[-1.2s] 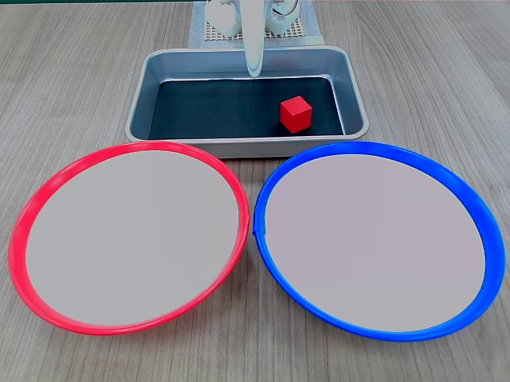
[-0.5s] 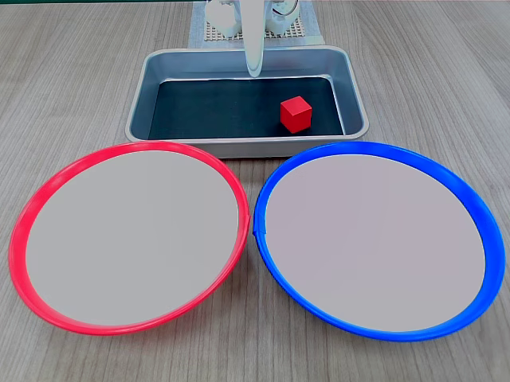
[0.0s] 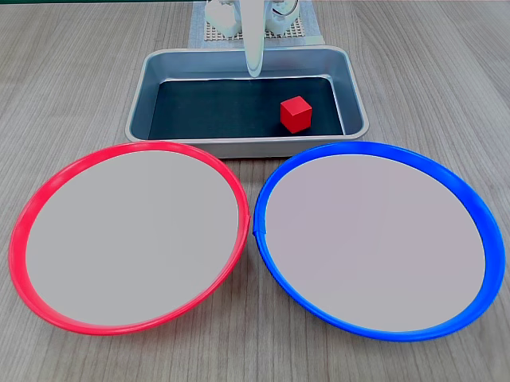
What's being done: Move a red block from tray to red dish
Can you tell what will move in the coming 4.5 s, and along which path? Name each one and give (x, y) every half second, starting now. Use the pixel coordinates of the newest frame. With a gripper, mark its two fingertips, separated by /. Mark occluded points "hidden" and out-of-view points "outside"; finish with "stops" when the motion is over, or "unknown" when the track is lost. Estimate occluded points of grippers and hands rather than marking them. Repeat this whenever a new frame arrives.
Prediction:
red block: (296, 115) (296, 115) (296, 115) (293, 111) (226, 192) (159, 272) (139, 276) stops
white robot gripper: (254, 76)/(253, 69) (270, 57)/(272, 53) (288, 95)/(315, 112) (286, 101)/(303, 120) (225, 163)/(232, 183) (165, 225)/(161, 246) (192, 143)/(184, 154) (248, 78)/(246, 71) stops

